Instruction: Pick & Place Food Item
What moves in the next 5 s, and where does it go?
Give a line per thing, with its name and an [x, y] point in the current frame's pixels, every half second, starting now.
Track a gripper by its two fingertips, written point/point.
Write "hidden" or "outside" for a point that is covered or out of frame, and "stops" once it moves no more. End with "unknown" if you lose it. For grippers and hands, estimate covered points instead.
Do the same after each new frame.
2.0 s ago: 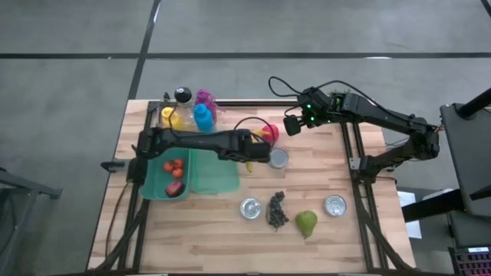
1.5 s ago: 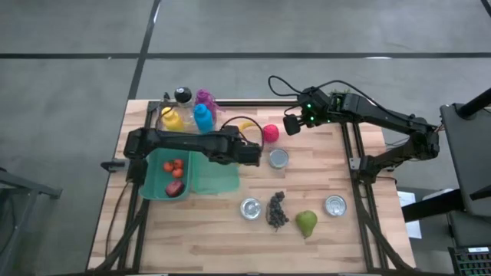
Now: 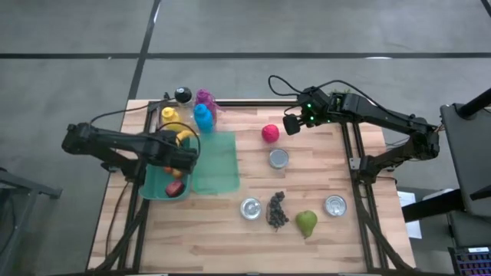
yellow banana: [177, 151] [171, 157] [170, 160] [170, 162] [170, 164] [164, 160] stops
robot's left gripper: [173, 154]/[178, 155] [165, 162]/[170, 163] [156, 163]/[161, 164] [162, 168]/[167, 169] [164, 169]/[169, 169] [161, 169]/[173, 169] [167, 162]/[178, 163] [188, 144]/[197, 151] [197, 138]/[204, 148] [206, 133]/[213, 144] [210, 131]/[216, 142]

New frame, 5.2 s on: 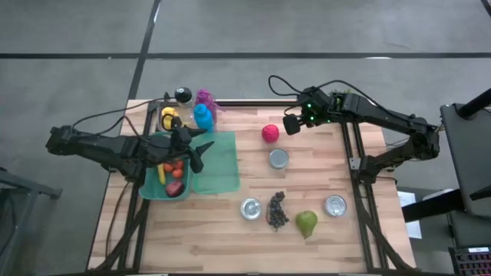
robot's right gripper: [284, 124]/[299, 118] [284, 124]/[299, 118] [284, 124]/[299, 118] [285, 126]/[298, 115] [272, 118]/[283, 103] [264, 125]/[277, 114] [265, 127]/[280, 120] [263, 127]/[279, 122] [261, 134]/[277, 128] stops

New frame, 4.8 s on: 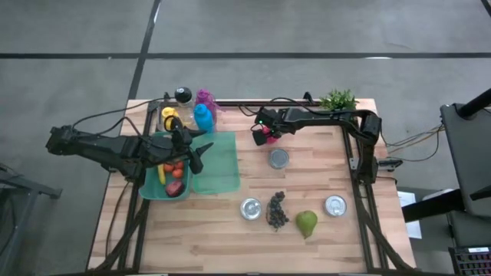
round pink-red fruit: [270, 134] [270, 134] [270, 134] [269, 133] [267, 136] [258, 154] [247, 172] [236, 191] [225, 204] [215, 212] [204, 221]
robot's right gripper: [262, 137]/[278, 131] [263, 137]/[277, 132] [263, 137]/[277, 132] [263, 136]/[277, 131] [259, 137]/[274, 130] [253, 157]/[267, 145] [241, 179]/[252, 163] [232, 200]/[240, 181] [221, 217]/[228, 198] [202, 228]/[208, 207] [195, 233]/[201, 213]

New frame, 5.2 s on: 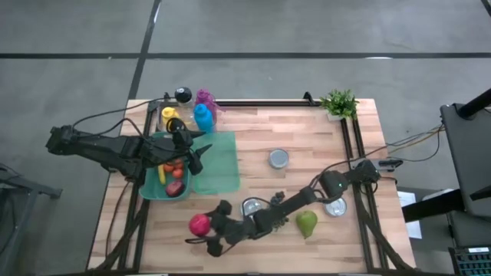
robot's right gripper: [197, 234]/[203, 215] [203, 232]/[209, 214] [202, 233]/[209, 215] [203, 235]/[209, 214] [202, 234]/[209, 214] [204, 231]/[210, 209] [230, 216]/[233, 192] [252, 209]/[252, 186] stops

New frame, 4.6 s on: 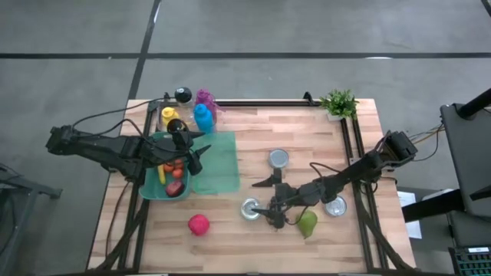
robot's left gripper: [205, 133]/[211, 145] [205, 134]/[211, 145] [204, 149]/[208, 160] [199, 161]/[202, 172] [188, 185]/[193, 195] [189, 200]/[196, 210] [192, 209]/[199, 219] stops

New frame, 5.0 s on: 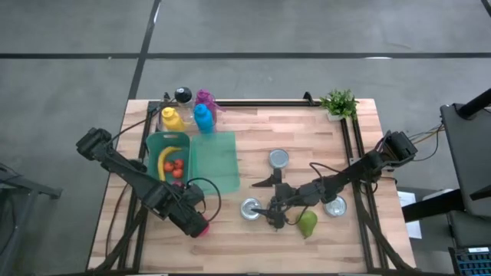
robot's left gripper: [193, 208]/[200, 219] [193, 208]/[201, 219] [193, 208]/[200, 219] [193, 208]/[200, 219] [191, 210]/[198, 221] [195, 207]/[198, 221] [203, 201]/[201, 216] [205, 200]/[201, 214] [204, 200]/[205, 214] [200, 203]/[206, 215] [191, 215]/[197, 226]

